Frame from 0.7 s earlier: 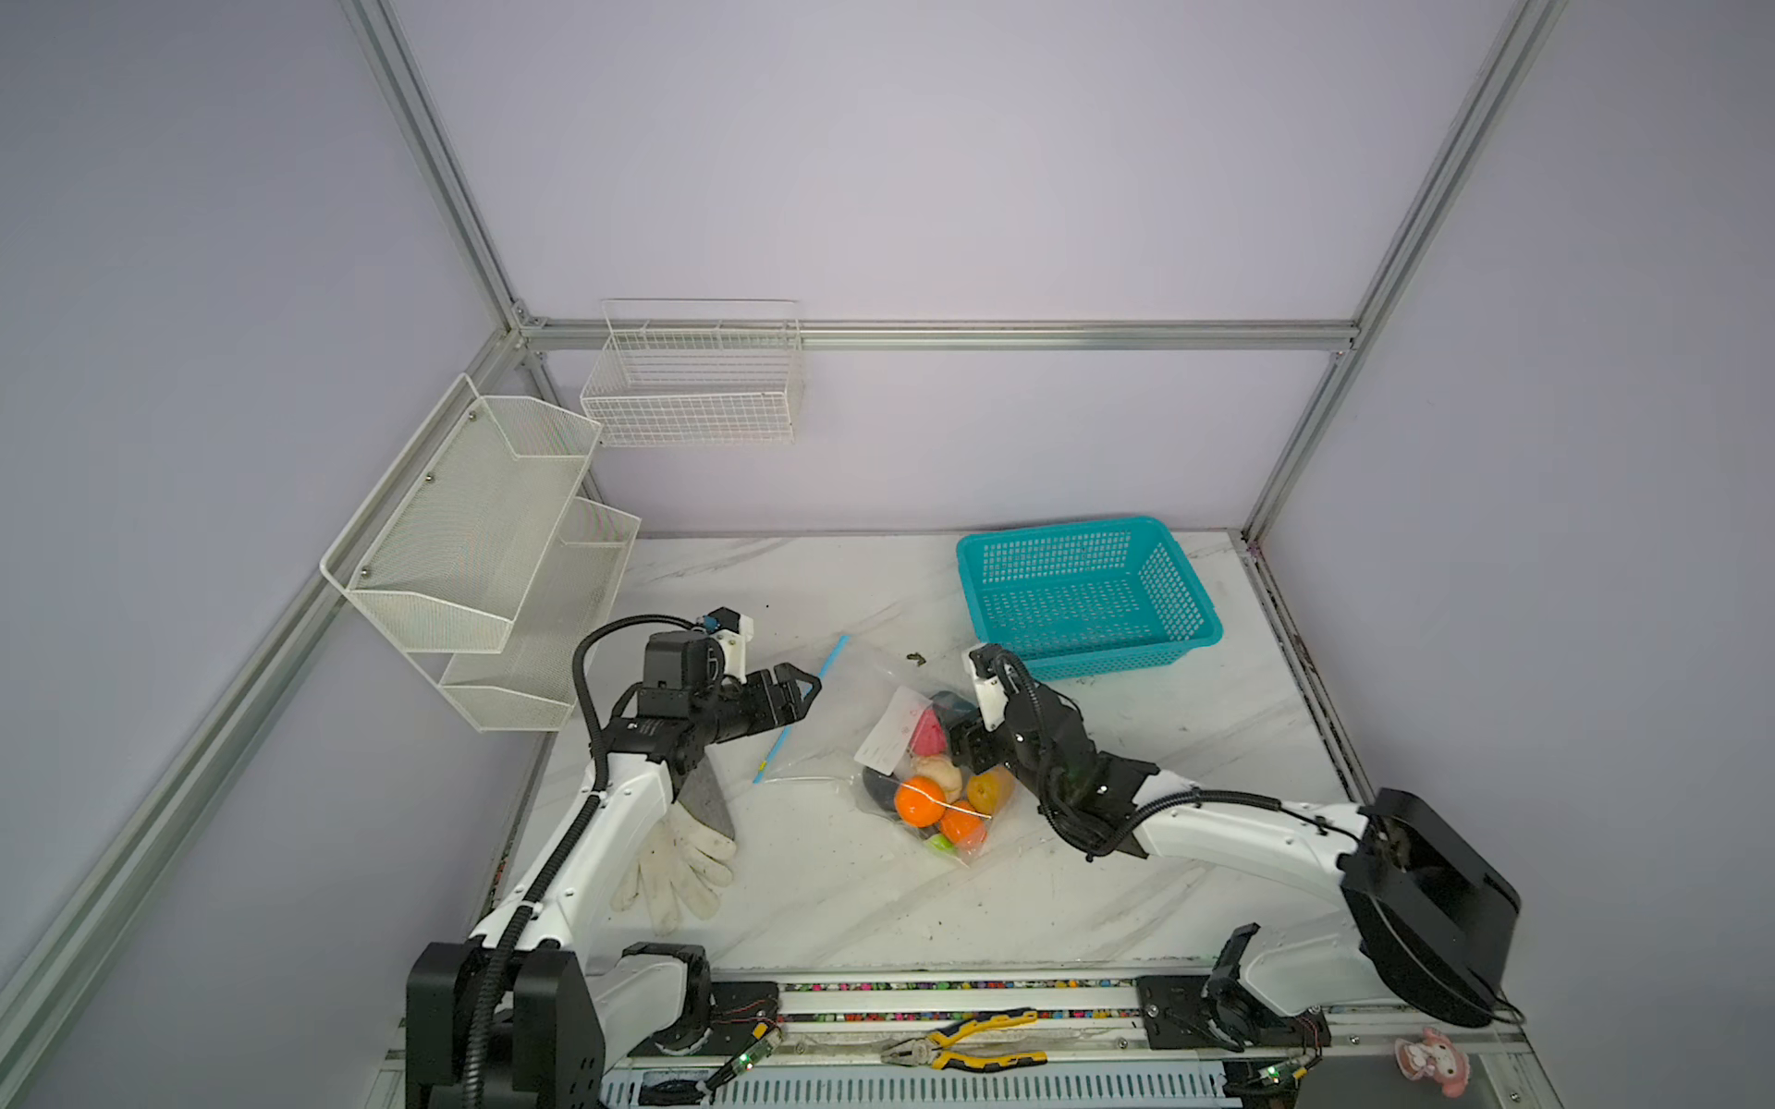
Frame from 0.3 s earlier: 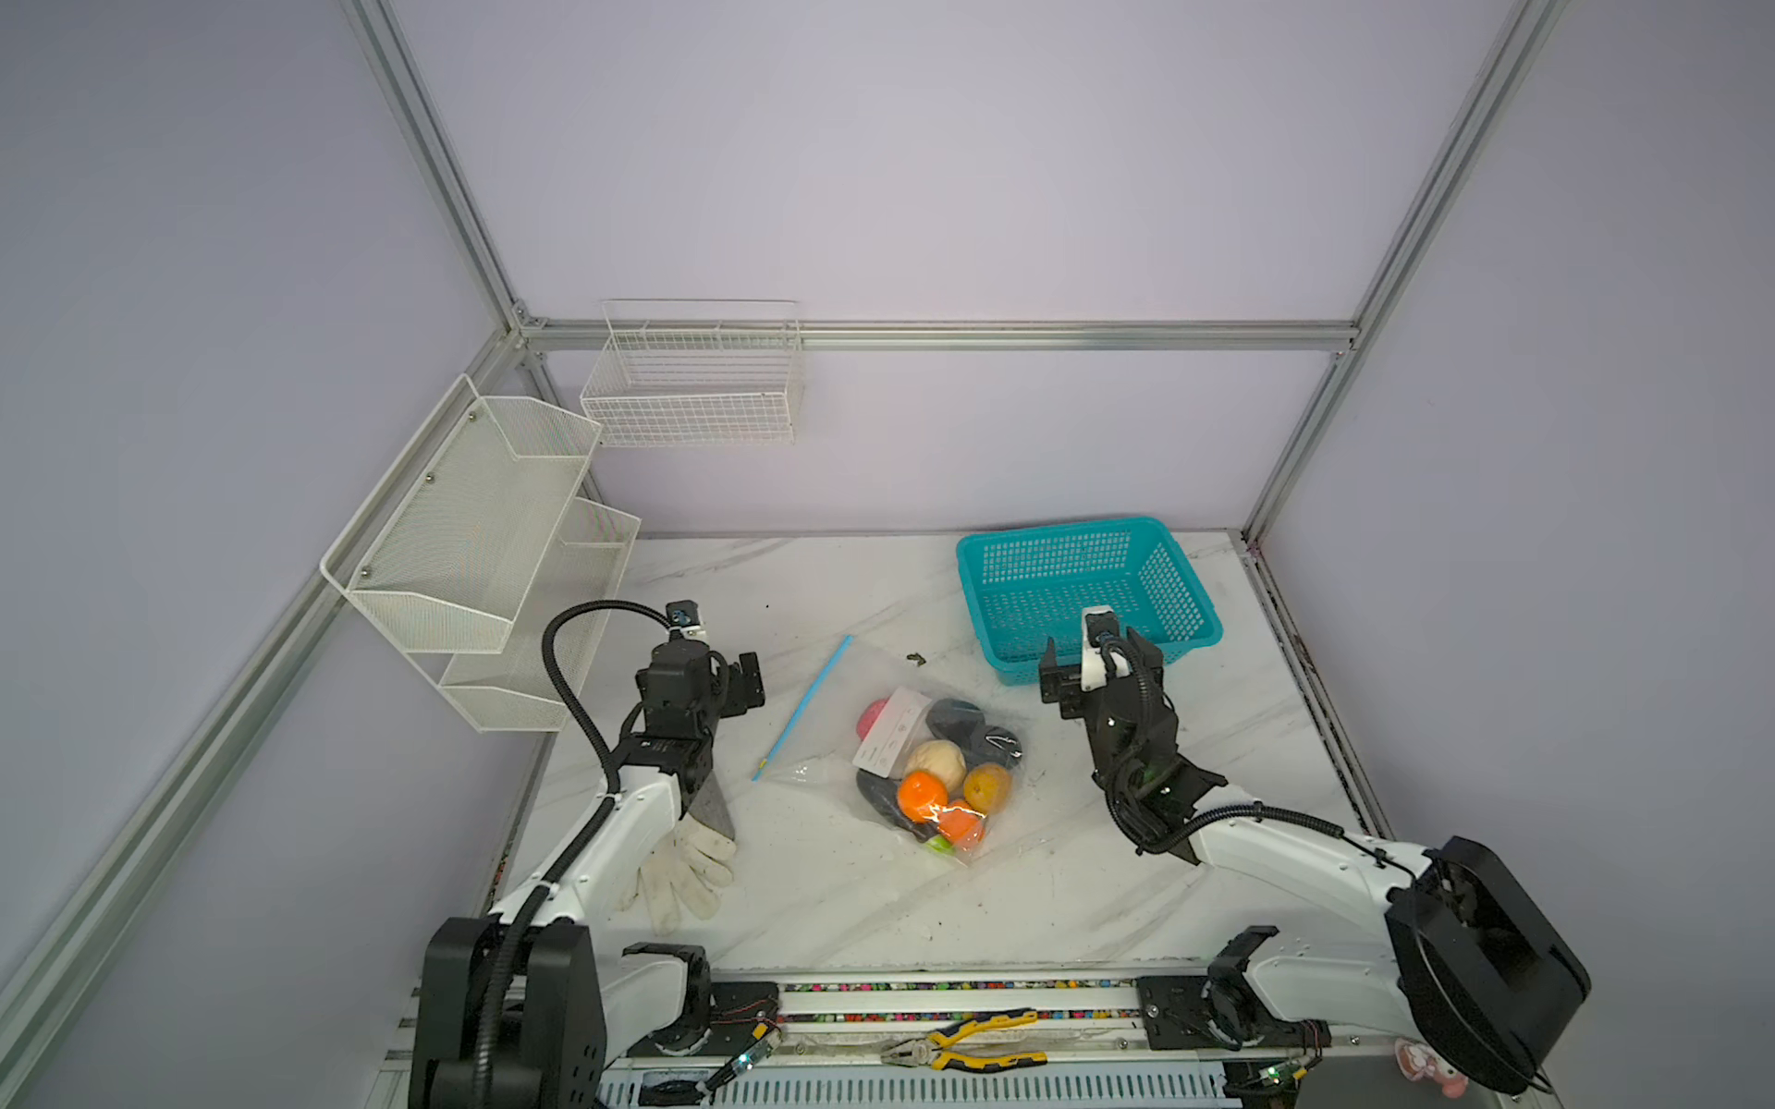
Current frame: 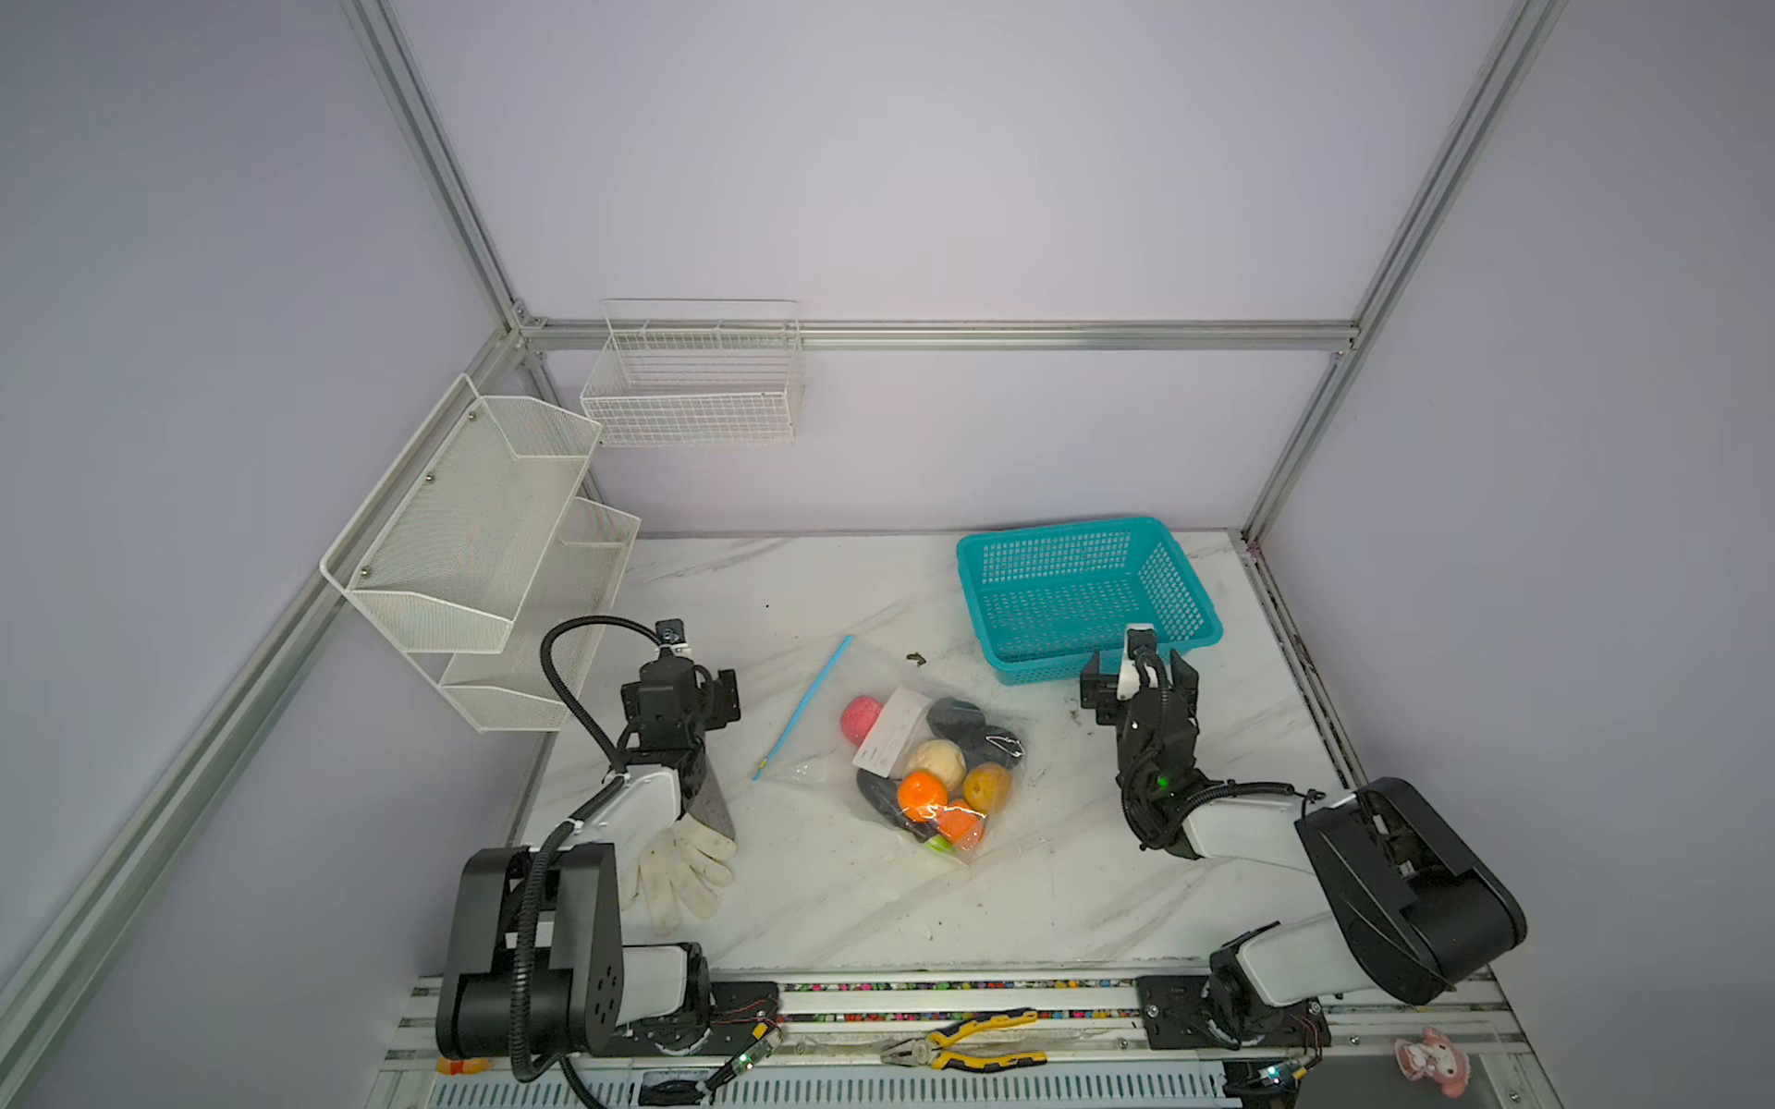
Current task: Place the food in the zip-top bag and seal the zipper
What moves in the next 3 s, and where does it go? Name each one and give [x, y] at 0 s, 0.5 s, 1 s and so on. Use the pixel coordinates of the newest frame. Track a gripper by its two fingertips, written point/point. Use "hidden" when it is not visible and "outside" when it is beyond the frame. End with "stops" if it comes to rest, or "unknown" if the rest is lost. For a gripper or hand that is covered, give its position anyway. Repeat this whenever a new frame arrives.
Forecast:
robot's right gripper: [1099, 653]/[1170, 653] [1107, 657]/[1178, 655] [1115, 658]/[1184, 659] [1123, 641]/[1191, 648] [1126, 639]/[1193, 647] stops

